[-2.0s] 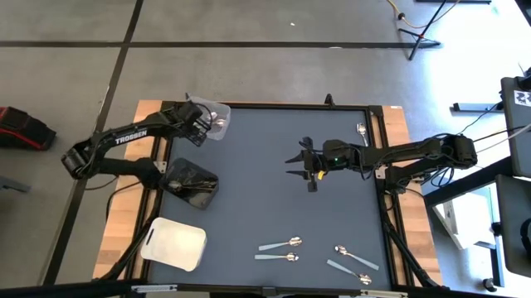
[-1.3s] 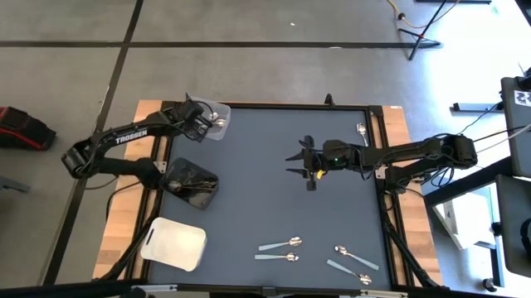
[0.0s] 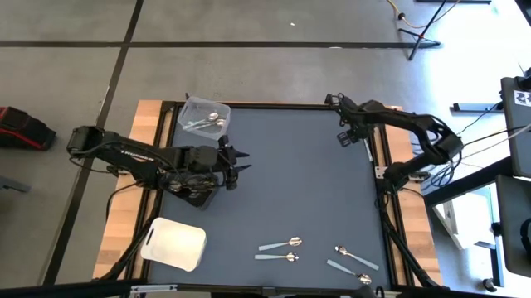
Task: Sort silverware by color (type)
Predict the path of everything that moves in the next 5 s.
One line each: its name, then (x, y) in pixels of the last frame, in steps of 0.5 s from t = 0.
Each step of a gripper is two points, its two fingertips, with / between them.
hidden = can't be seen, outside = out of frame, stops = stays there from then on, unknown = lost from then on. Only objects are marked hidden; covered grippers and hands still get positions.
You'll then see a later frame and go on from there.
pale-handled spoon: (365, 142) (365, 142) (365, 142) (365, 142) (363, 137) (353, 135) (338, 137) (332, 137) (331, 137) (330, 135) (295, 137)
robot's right gripper: (357, 139)/(363, 136) (362, 143)/(366, 141) (362, 138)/(365, 136) (363, 131)/(366, 129) (363, 128)/(365, 126) (343, 130)/(344, 128) (316, 137)/(316, 135) (330, 138)/(331, 136) (329, 142)/(332, 136) (329, 136)/(329, 135) (290, 137)/(290, 137)

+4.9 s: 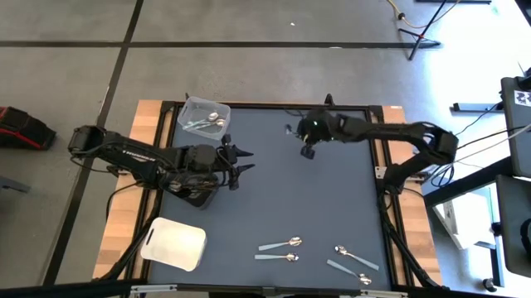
pale-handled spoon: (298, 134) (282, 147) (276, 152) (272, 155) (263, 152) (250, 145) (237, 139) (211, 111) (207, 121) hidden hidden
robot's left gripper: (253, 155)/(255, 165) (263, 150)/(266, 158) (268, 153)/(270, 163) (266, 148)/(269, 157) (266, 150)/(268, 154) (267, 154)/(267, 155) (241, 137)/(241, 138) (213, 105)/(213, 106) (206, 108)/(207, 109) (204, 102)/(210, 109) (249, 158)/(248, 168)
robot's right gripper: (298, 136)/(298, 136) (275, 145)/(275, 145) (270, 153)/(270, 152) (265, 157)/(265, 156) (262, 156)/(262, 156) (262, 160)/(262, 155) (287, 173)/(286, 164) (291, 177)/(290, 170) (291, 176)/(290, 168) (291, 175)/(290, 167) (289, 183)/(287, 175)

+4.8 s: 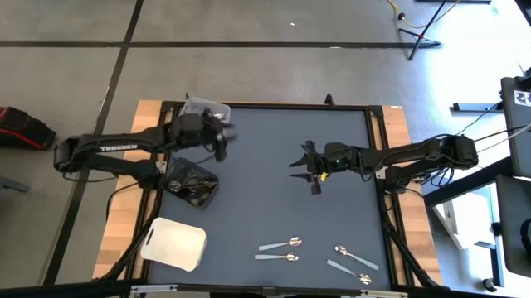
teal-handled spoon: (280, 244) (280, 244) (280, 244) (280, 244) (280, 244) (279, 243) (270, 238) (239, 233) (192, 239) (170, 243) (174, 245)
robot's left gripper: (234, 126)/(238, 136) (260, 188)/(258, 198) (269, 213)/(269, 223) (276, 236)/(274, 245) (275, 240)/(273, 250) (272, 239)/(271, 244) (266, 239)/(266, 242) (234, 229)/(234, 232) (180, 235)/(181, 237) (159, 248)/(160, 250) (160, 243)/(164, 249)
robot's right gripper: (290, 176)/(289, 168) (289, 193)/(287, 185) (292, 208)/(291, 200) (293, 214)/(293, 206) (290, 211)/(290, 203) (282, 219)/(280, 209) (284, 236)/(281, 226) (301, 268)/(296, 258) stops

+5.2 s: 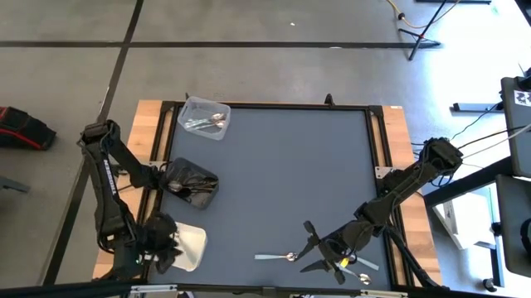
teal-handled spoon: (276, 257) (276, 257) (276, 257) (276, 257) (272, 257) (253, 258) (215, 251) (189, 243) (183, 243) (176, 250) (176, 250)
robot's left gripper: (178, 246)/(182, 253) (250, 251)/(249, 262) (269, 251)/(269, 260) (270, 253)/(270, 262) (266, 254)/(266, 257) (247, 257)/(247, 261) (203, 252)/(204, 256) (178, 244)/(179, 247) (173, 244)/(174, 248) (186, 249)/(188, 257) (207, 265)/(206, 274)
robot's right gripper: (300, 271)/(295, 261) (301, 269)/(296, 260) (301, 269)/(296, 260) (301, 269)/(296, 259) (301, 269)/(296, 259) (301, 269)/(296, 259) (301, 269)/(296, 259) (301, 269)/(296, 259) (300, 269)/(295, 260) (303, 259)/(300, 250) (344, 256)/(345, 248)

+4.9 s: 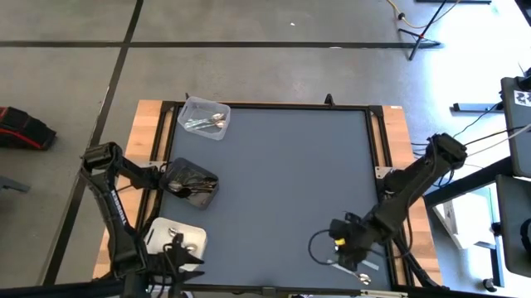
teal-handled spoon: (357, 257) (357, 257) (335, 254) (314, 250) (278, 254) (257, 248) (255, 249) (255, 249) (253, 253) (241, 260) (213, 250)
robot's left gripper: (204, 263)/(204, 272) (208, 265)/(208, 274) (209, 264)/(208, 273) (214, 259)/(214, 268) (229, 252)/(229, 264) (241, 243)/(243, 256) (251, 244)/(253, 257) (258, 245)/(259, 257) (258, 251)/(258, 252) (241, 265)/(241, 266) (204, 266)/(204, 266)
robot's right gripper: (336, 253)/(338, 245) (355, 260)/(357, 252) (353, 255)/(353, 254) (328, 248)/(328, 247) (277, 253)/(277, 253) (255, 247)/(255, 247) (255, 250)/(255, 249) (254, 249)/(254, 249) (254, 251)/(254, 251) (262, 262)/(260, 254) (266, 264)/(263, 257)

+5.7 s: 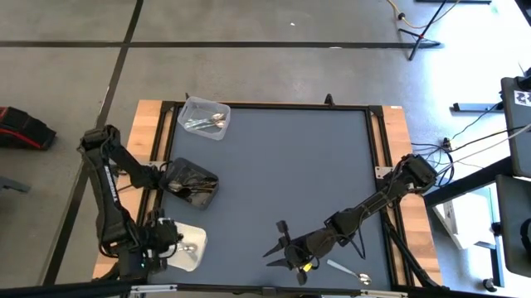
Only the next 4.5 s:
teal-handled spoon: (174, 236) (181, 239) stops
teal-handled spoon: (349, 272) (349, 272) (349, 272) (349, 272) (349, 272) (346, 270) (342, 267) (327, 263) (297, 257) (267, 250)
robot's left gripper: (175, 241)/(175, 243) (176, 242)/(177, 248) (206, 264)/(205, 274) (225, 271)/(223, 280) (227, 269)/(226, 278) (227, 268)/(226, 278) (227, 269)/(226, 278) (238, 252)/(238, 265) (249, 246)/(251, 258) (257, 244)/(259, 257)
robot's right gripper: (267, 264)/(264, 256) (267, 263)/(264, 256) (289, 262)/(287, 248) (335, 270)/(336, 257) (343, 264)/(346, 254) (340, 267)/(342, 258) (339, 261)/(339, 259) (316, 256)/(316, 255) (279, 242)/(279, 241) (256, 252)/(256, 251)

